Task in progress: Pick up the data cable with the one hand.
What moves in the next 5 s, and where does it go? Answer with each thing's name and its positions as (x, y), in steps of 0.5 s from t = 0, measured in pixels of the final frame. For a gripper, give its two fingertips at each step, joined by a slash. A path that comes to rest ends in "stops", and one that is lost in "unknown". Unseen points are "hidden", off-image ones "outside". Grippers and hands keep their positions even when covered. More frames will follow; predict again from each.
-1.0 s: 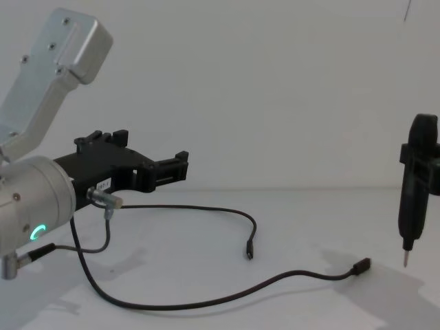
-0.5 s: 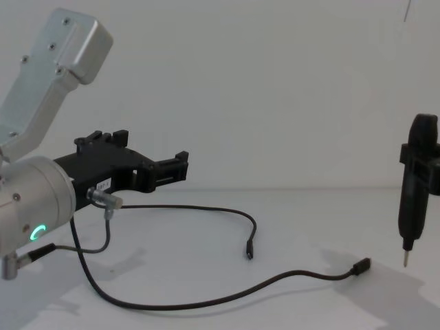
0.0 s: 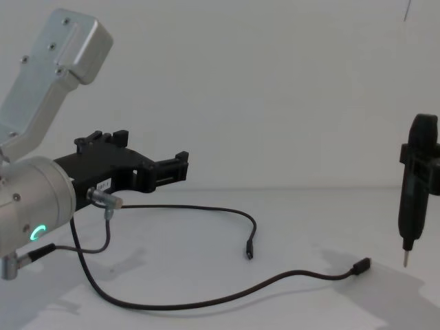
left gripper: (122, 137)/(184, 162) (132, 137)/(192, 164) (158, 148)/(214, 175) (191, 171)/(243, 199) (228, 208)/(278, 232) (261, 228)/(303, 252) (289, 247)/(324, 272) (305, 262)/(336, 287) (313, 268)/(334, 290) (316, 273)/(322, 286) (317, 276)/(317, 284)

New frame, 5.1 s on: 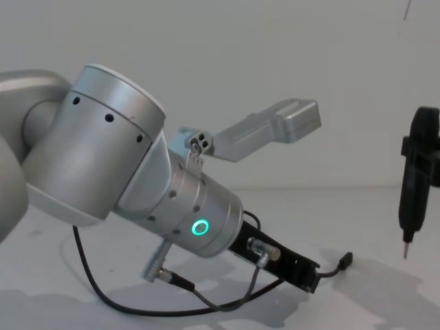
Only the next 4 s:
black data cable: (194, 264) (192, 257) (190, 245) (190, 235) (190, 231) stops
black voltage tester pen: (417, 177) (423, 116) (424, 99) (423, 87) (421, 85) (415, 87) (413, 89) (412, 93) (412, 95)
left gripper: (317, 276)/(317, 283) (318, 262)/(319, 269) (311, 237)/(312, 242) (307, 215)/(309, 220) (305, 208)/(308, 213) (305, 205)/(307, 210) stops
right gripper: (405, 146)/(422, 156) (415, 82)/(431, 89) (422, 58)/(437, 65) (423, 43)/(437, 48) (421, 43)/(436, 48) (416, 48)/(432, 52) (413, 52)/(429, 56) (411, 56)/(427, 60) (410, 58)/(426, 63)

